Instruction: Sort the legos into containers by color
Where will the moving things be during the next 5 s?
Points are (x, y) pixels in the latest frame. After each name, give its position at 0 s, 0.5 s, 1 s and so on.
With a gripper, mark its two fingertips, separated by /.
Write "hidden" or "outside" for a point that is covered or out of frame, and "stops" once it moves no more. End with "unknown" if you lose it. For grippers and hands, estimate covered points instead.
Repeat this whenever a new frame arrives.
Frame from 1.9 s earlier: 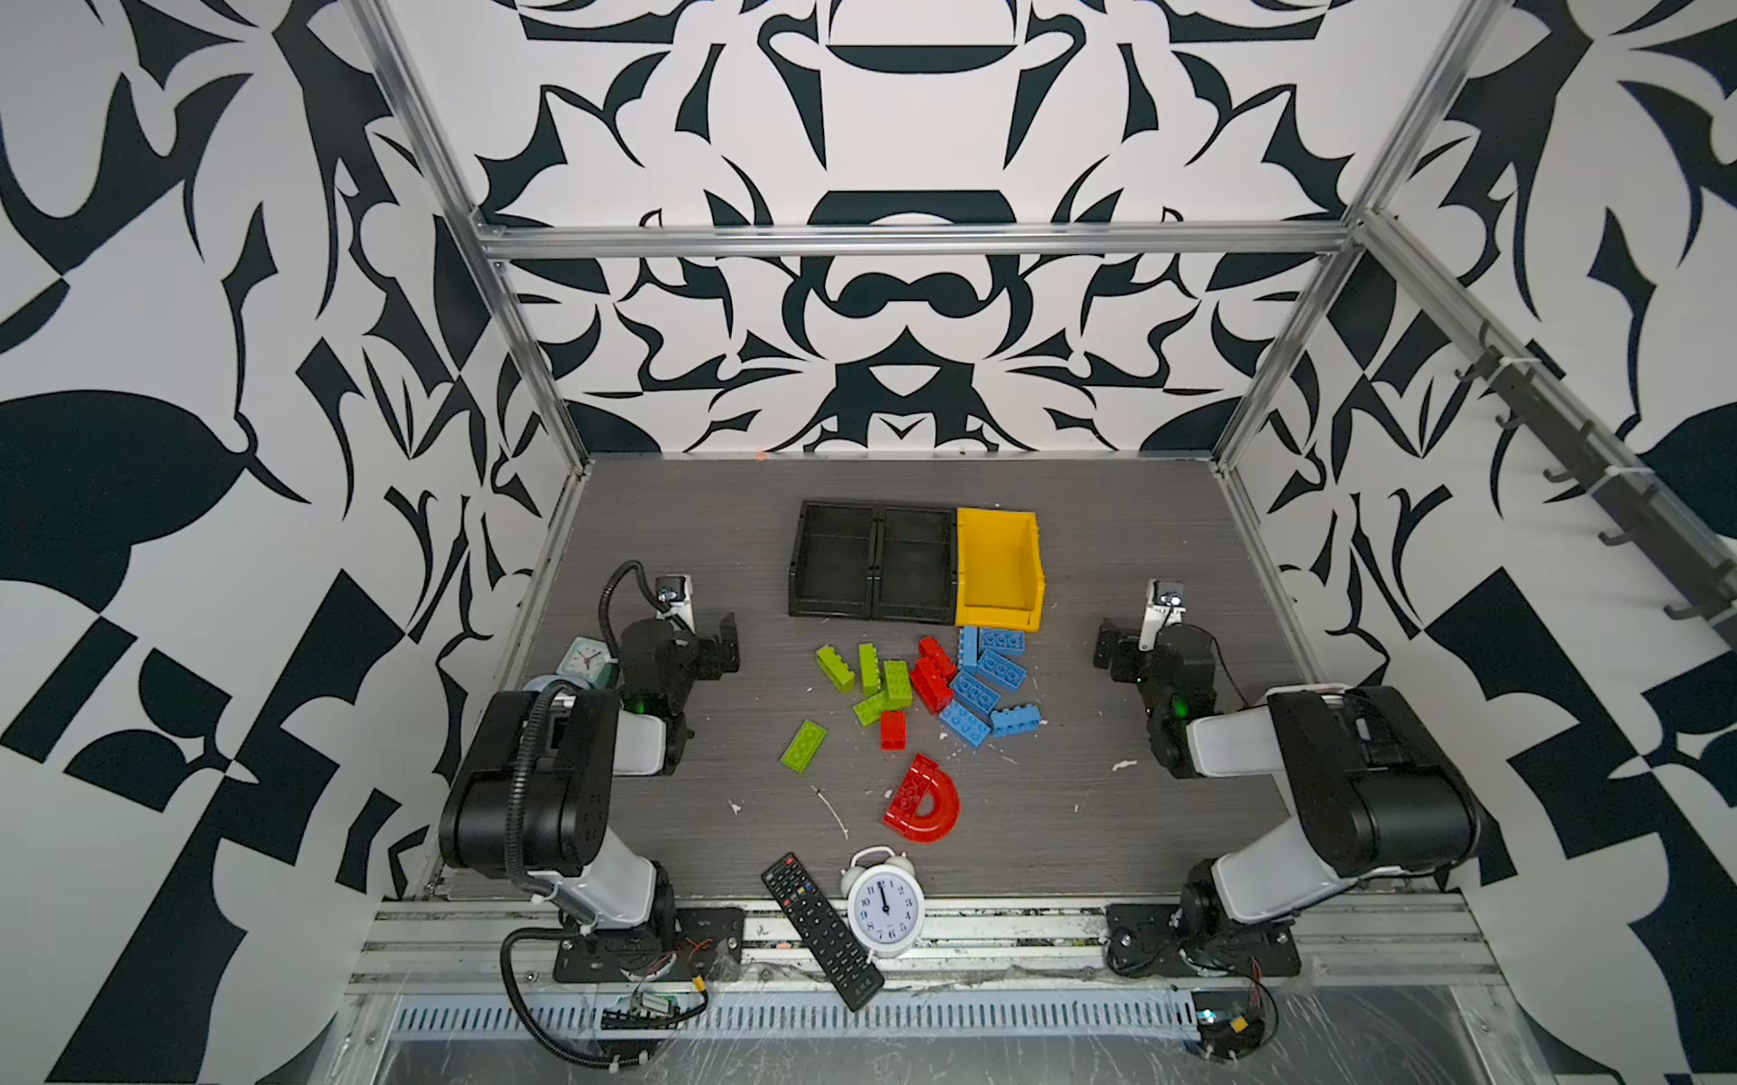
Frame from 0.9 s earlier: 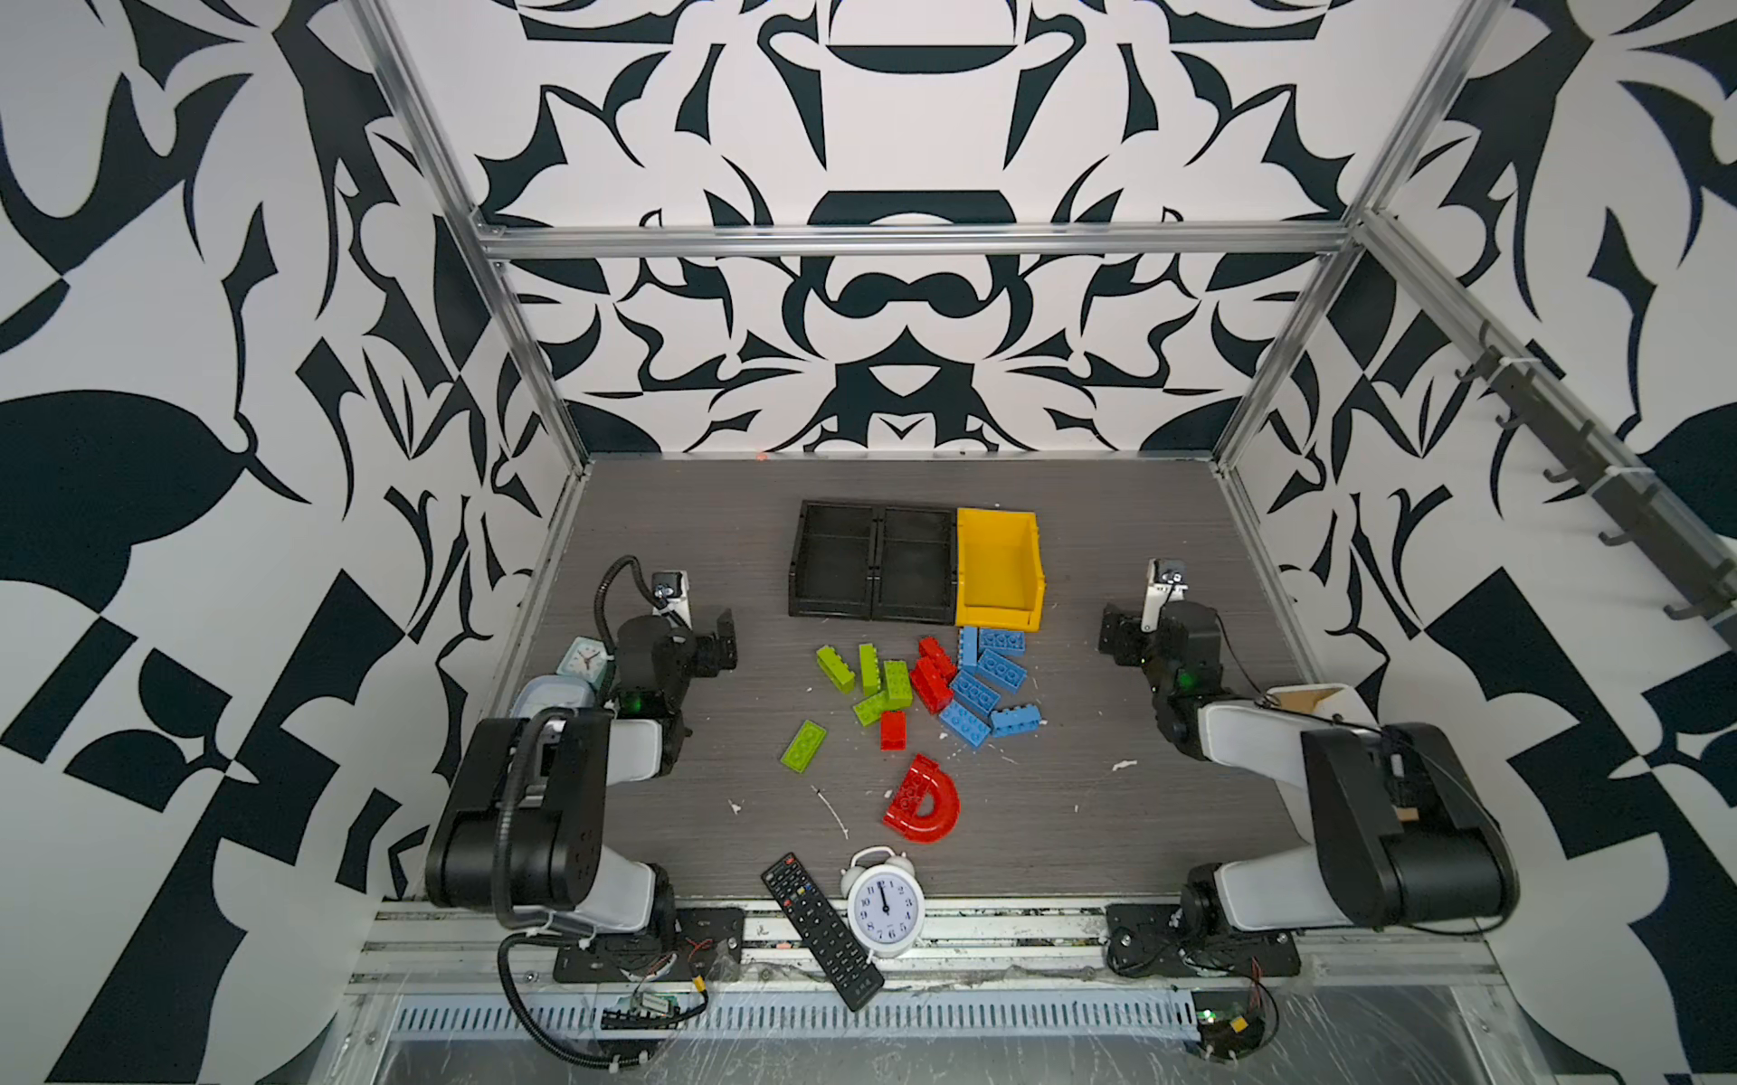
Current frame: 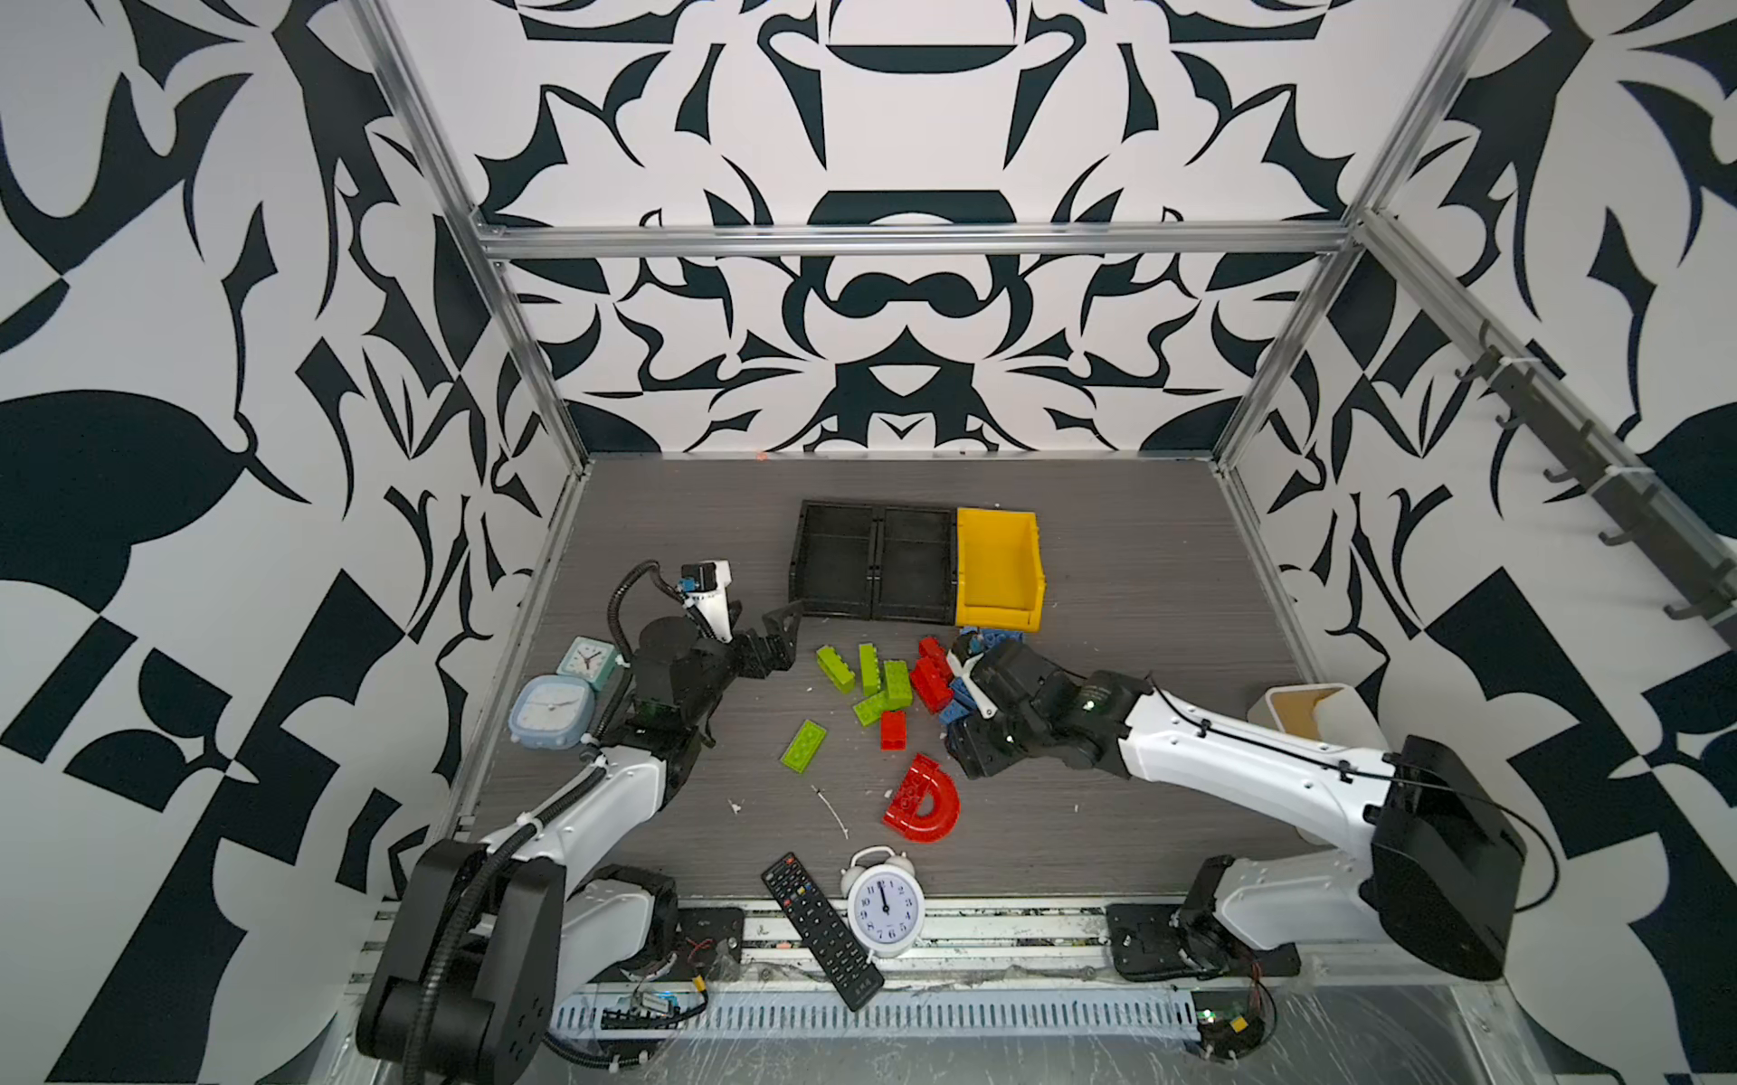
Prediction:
red arch lego: (923, 797) (923, 797) (923, 797) (920, 796) (919, 790) (921, 781) (919, 696) (913, 583) (909, 567) hidden hidden
robot's right gripper: (949, 746)/(990, 725) (896, 790)/(939, 773) (880, 815)/(927, 804) (875, 818)/(923, 806) (880, 799)/(921, 787) (899, 791)/(919, 784) (918, 698)/(938, 692) (894, 601)/(912, 594) (888, 577)/(905, 571) (885, 571)/(915, 564) (869, 575)/(906, 562)

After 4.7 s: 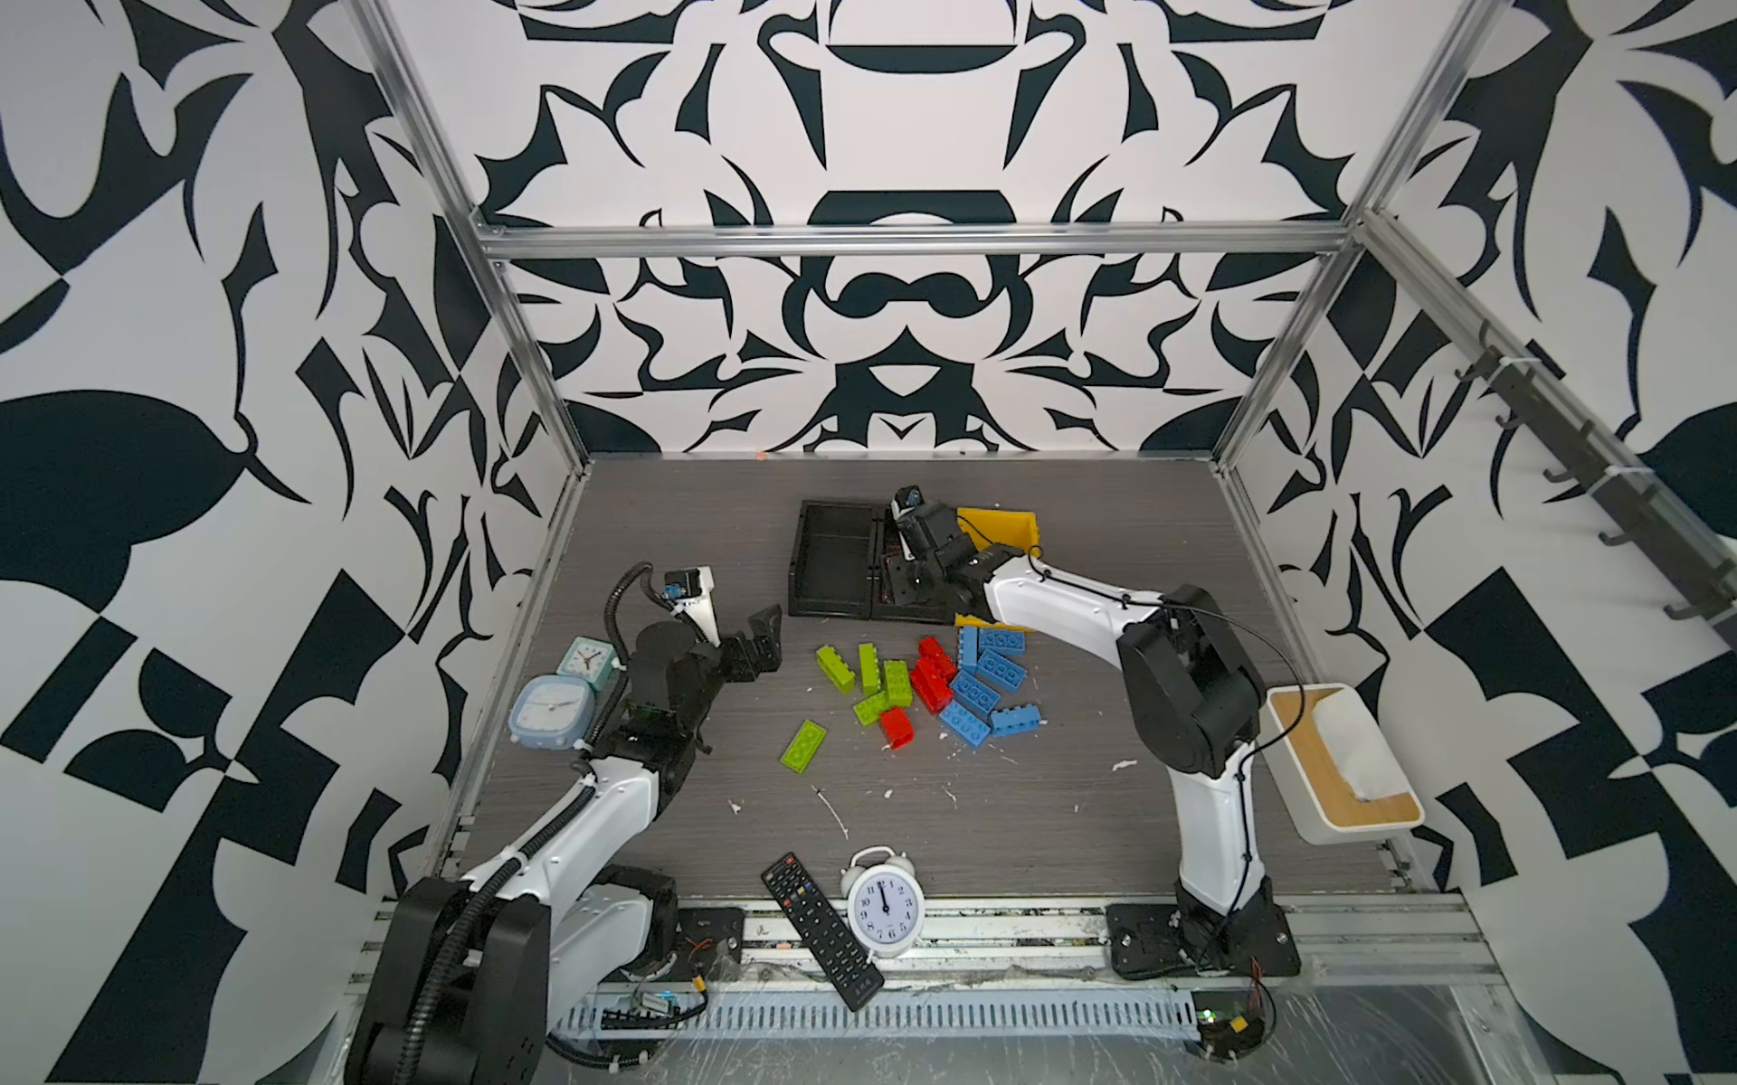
robot's right gripper: (883, 573)/(920, 564) (893, 595)/(929, 578) (963, 698)/(996, 677) (988, 708)/(1030, 692) (992, 712)/(1035, 701) (990, 716)/(1034, 707) (999, 731)/(1045, 722) (1006, 728)/(1049, 720) (996, 599)/(1039, 591) (986, 566)/(1025, 558) (977, 562)/(1021, 553)

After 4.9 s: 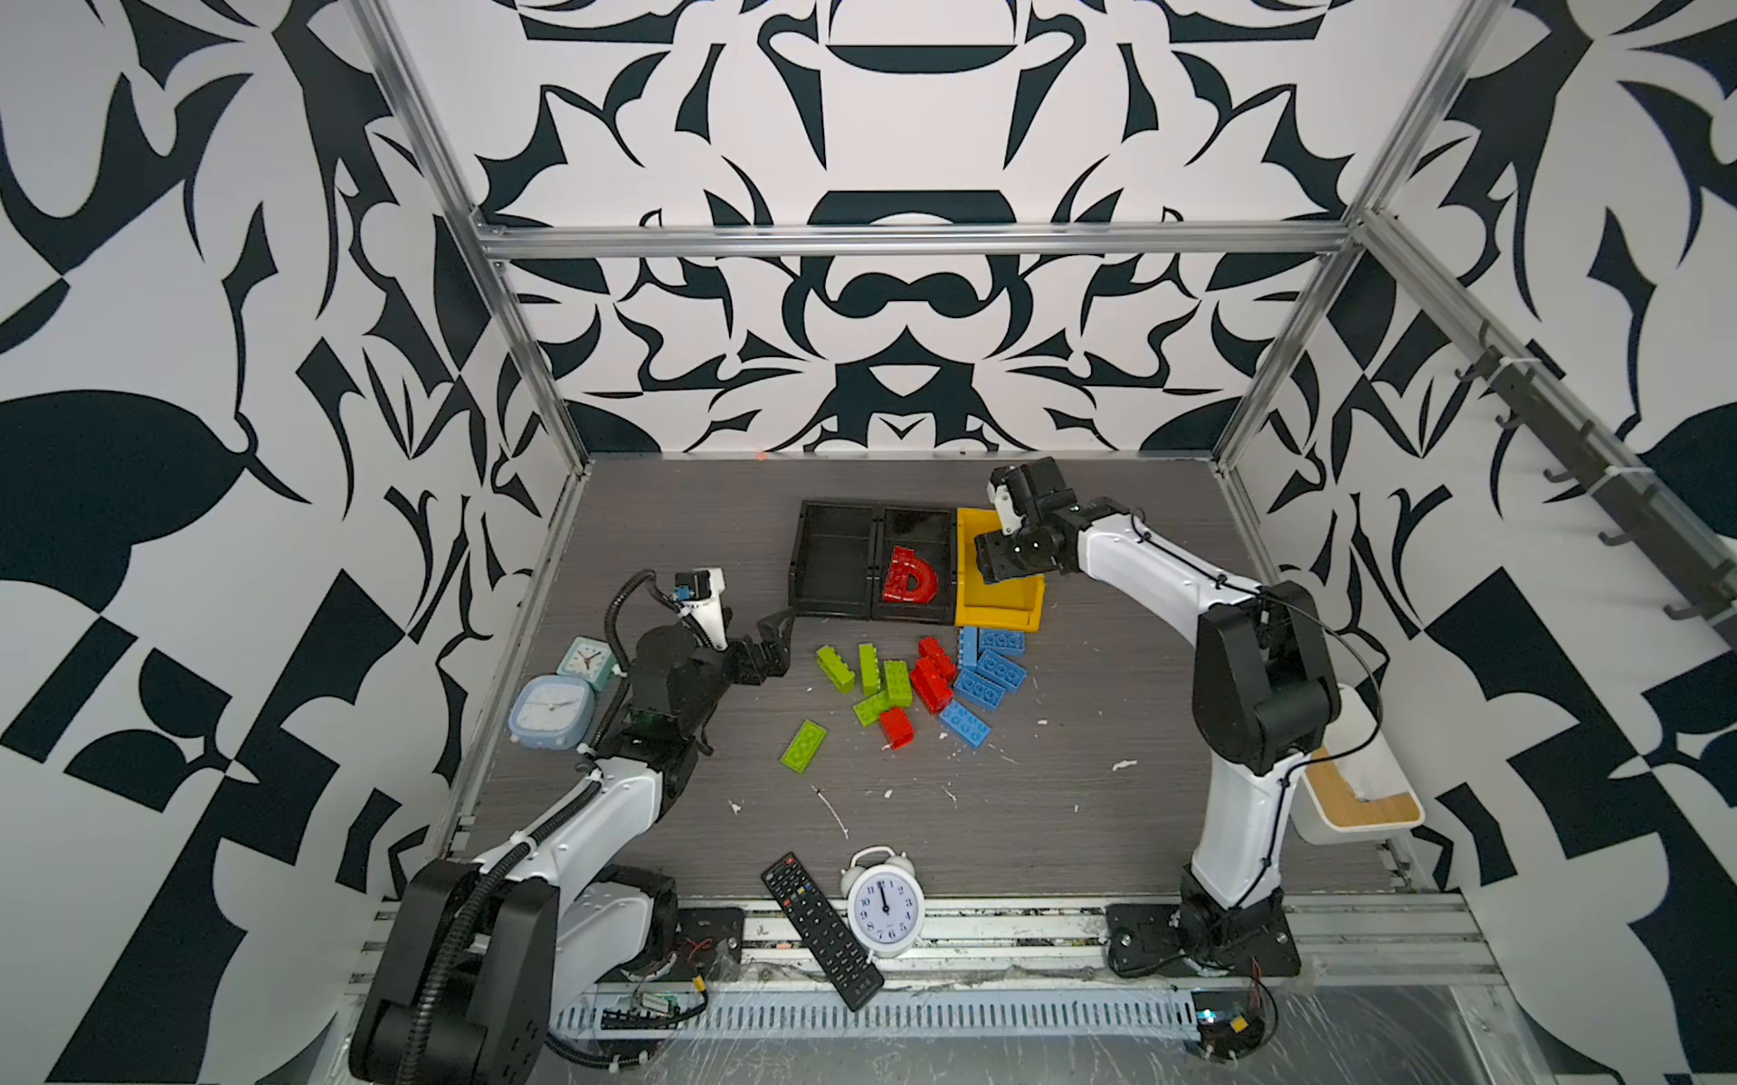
robot's right gripper: (979, 563)/(1020, 555) (982, 568)/(1023, 559) (974, 708)/(1014, 690) (966, 734)/(1005, 716) (961, 740)/(995, 723) (954, 733)/(978, 721) (961, 735)/(979, 725) (964, 734)/(982, 724) (975, 672)/(994, 665) (994, 556)/(1013, 553) (980, 560)/(1002, 557)

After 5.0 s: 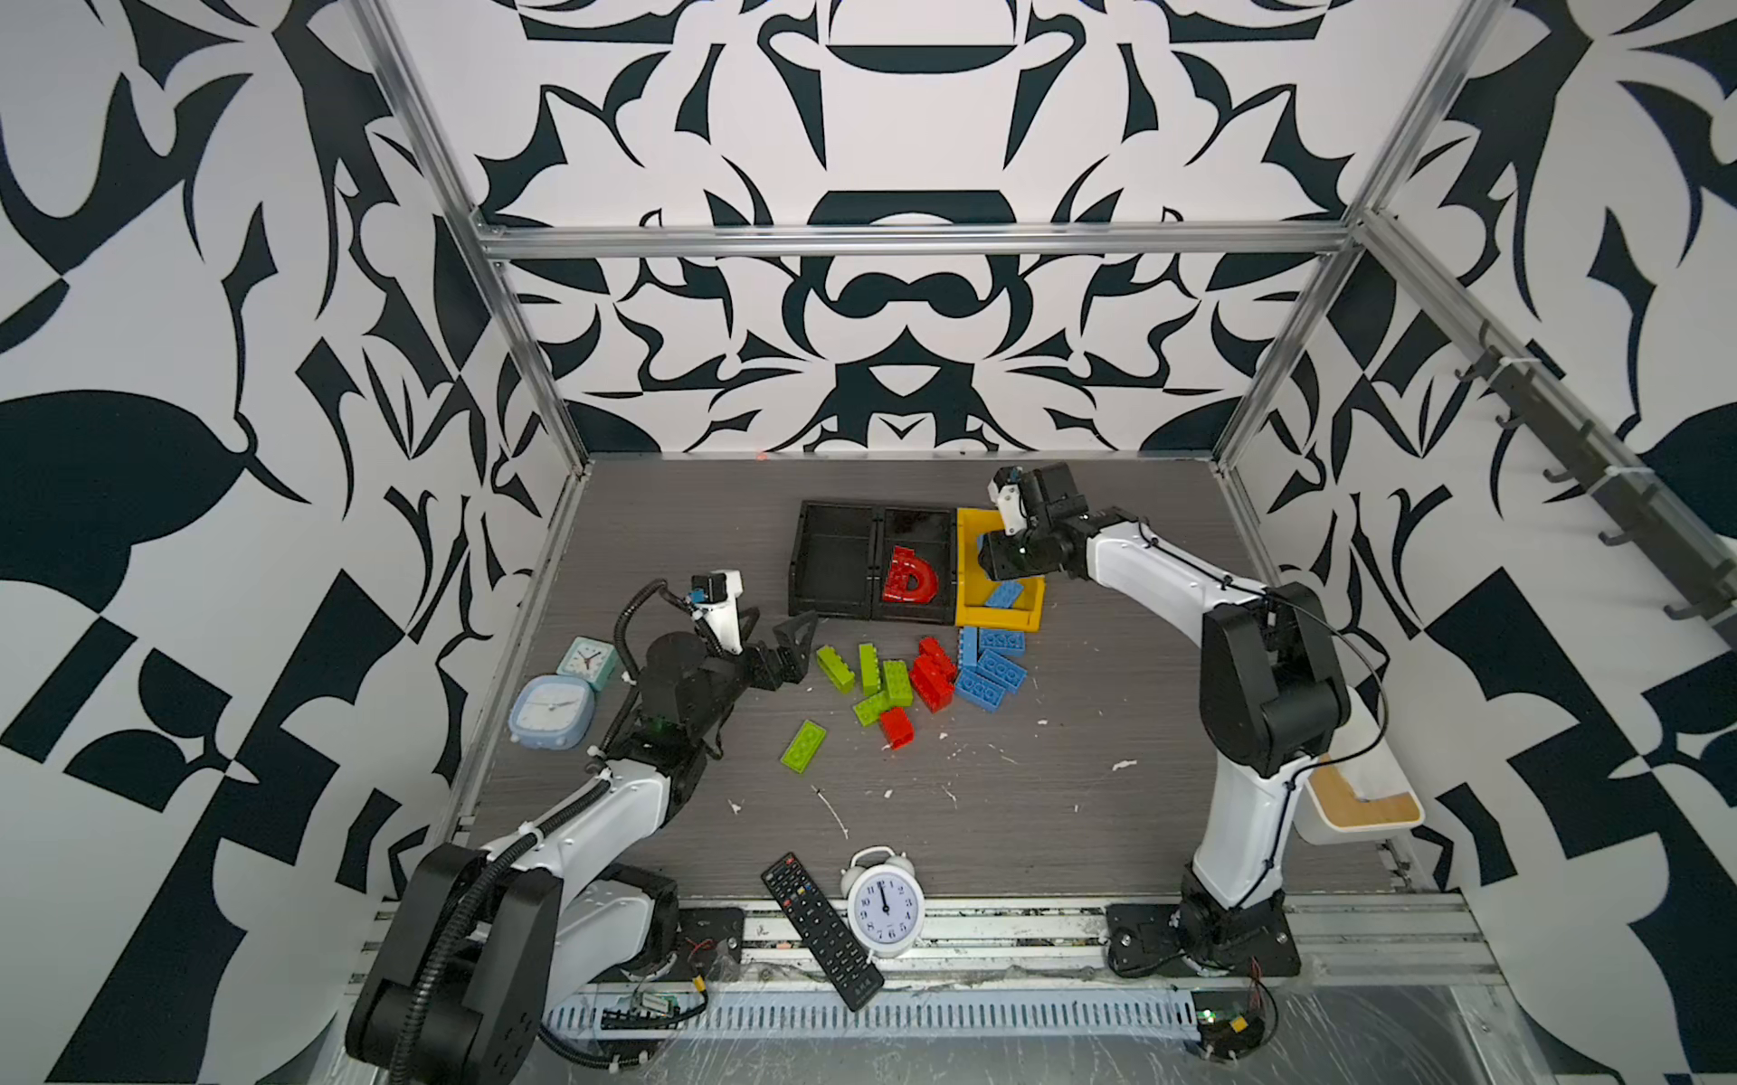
red lego brick: (928, 675) (928, 675) (928, 675) hidden hidden hidden hidden (907, 580) hidden hidden hidden
robot's right gripper: (980, 560)/(1002, 557) (980, 560)/(1013, 554) (922, 640)/(955, 622) (920, 661)/(951, 643) (919, 675)/(945, 660) (921, 675)/(934, 667) (923, 661)/(936, 654) (901, 571)/(915, 566) (895, 552)/(909, 548) (887, 547)/(920, 539) (872, 595)/(905, 580)

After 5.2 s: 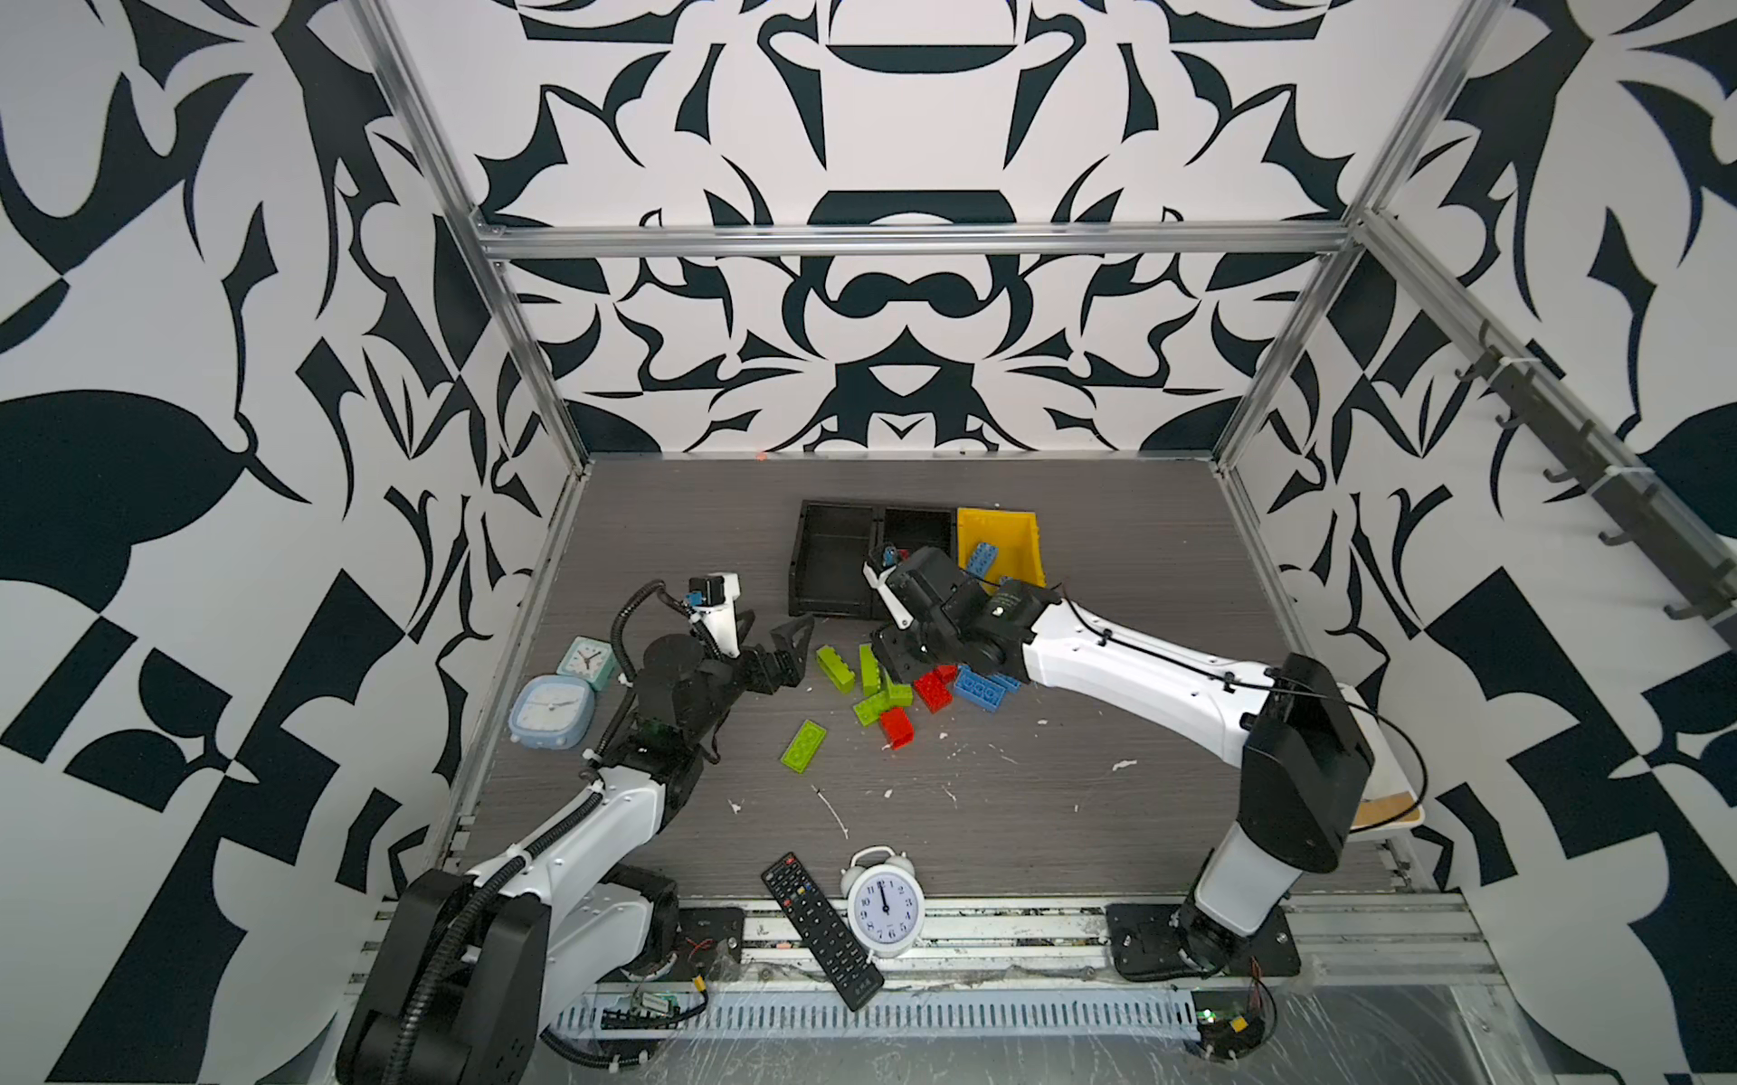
small red lego brick: (896, 727) (896, 727) (896, 727) hidden hidden hidden (882, 583) (889, 576) stops
robot's right gripper: (876, 651)/(910, 632) (889, 703)/(923, 683) (884, 728)/(918, 707) (885, 743)/(918, 722) (892, 745)/(913, 730) (892, 734)/(911, 722) (864, 637)/(883, 627) (886, 583)/(905, 576) (895, 567)/(914, 561) (889, 570)/(925, 559) (900, 598)/(940, 583)

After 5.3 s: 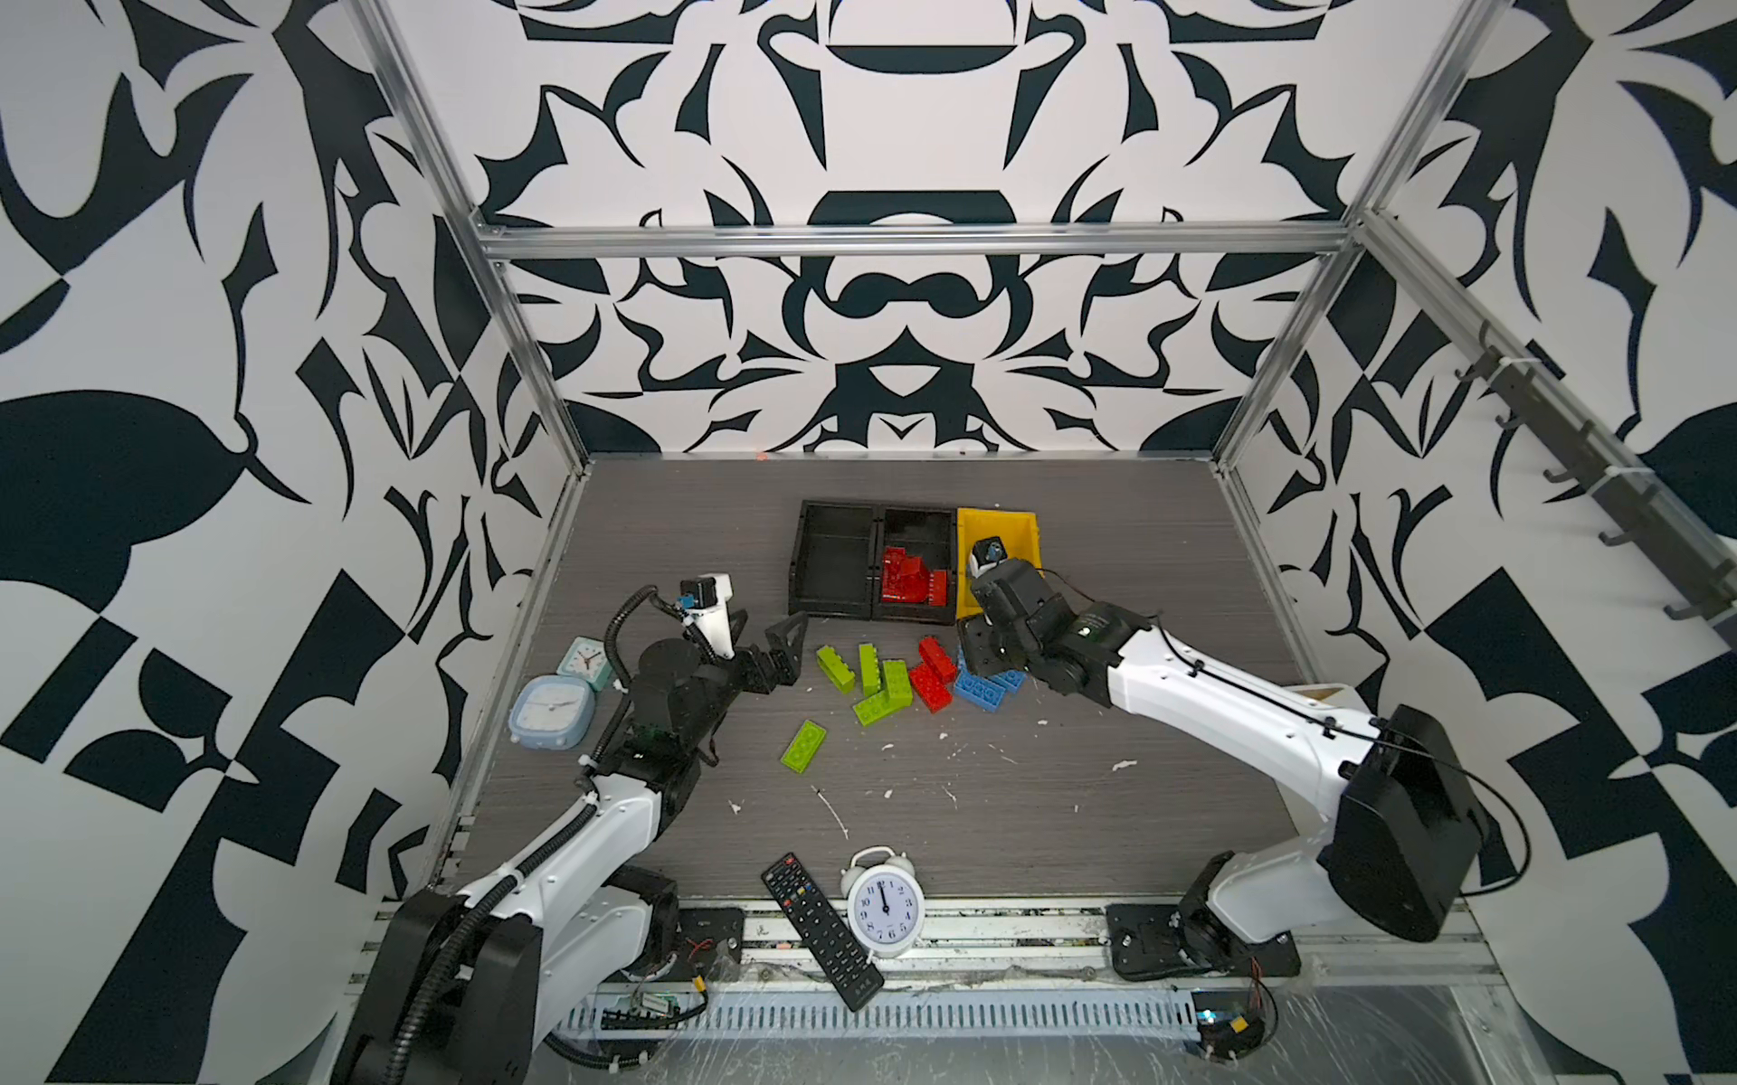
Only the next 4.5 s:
robot's right gripper: (962, 636)/(1004, 624) (966, 645)/(1004, 636) (962, 647)/(996, 640) (958, 652)/(989, 646) (959, 648)/(981, 644) (967, 652)/(981, 650) (967, 649)/(981, 647) (971, 627)/(986, 625) (990, 552)/(1004, 550) (1008, 541)/(1021, 540)

